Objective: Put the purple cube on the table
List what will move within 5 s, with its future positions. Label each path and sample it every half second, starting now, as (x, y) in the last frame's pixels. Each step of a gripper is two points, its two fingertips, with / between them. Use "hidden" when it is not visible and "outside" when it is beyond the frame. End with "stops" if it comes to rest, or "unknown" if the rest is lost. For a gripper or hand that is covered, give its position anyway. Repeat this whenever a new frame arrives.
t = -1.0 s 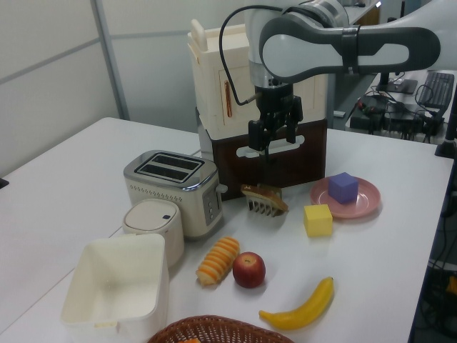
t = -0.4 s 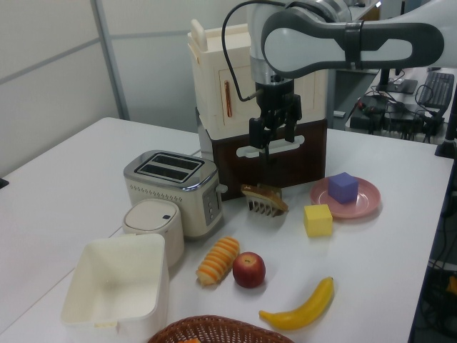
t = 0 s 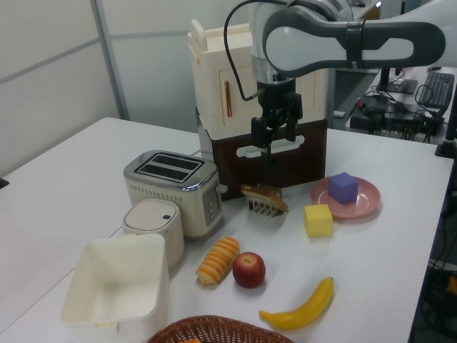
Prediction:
purple cube: (343, 188) (343, 188) (343, 188) (343, 188) (343, 188) (343, 188) (343, 188) (343, 188) (341, 182) (323, 178) (288, 183)
gripper: (290, 141)/(268, 160) (322, 135)/(297, 151) (344, 142)/(317, 153) (351, 153)/(326, 165) (355, 167)/(330, 178) (353, 177)/(328, 189) (353, 178)/(329, 189) (355, 181)/(335, 190) (352, 182)/(337, 189) (336, 164)/(322, 172) (296, 176)/(281, 185)

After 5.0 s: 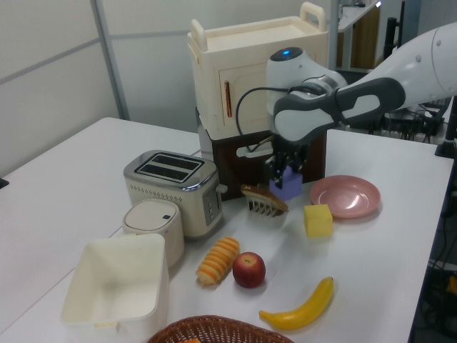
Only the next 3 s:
purple cube: (286, 184) (270, 198) (268, 212) (260, 221) (258, 224) stops
gripper: (294, 178)/(279, 186) (279, 189)/(265, 199) (277, 194)/(259, 208) (281, 186)/(258, 204) (277, 152)/(251, 172) (277, 156)/(250, 176) (293, 142)/(266, 158)

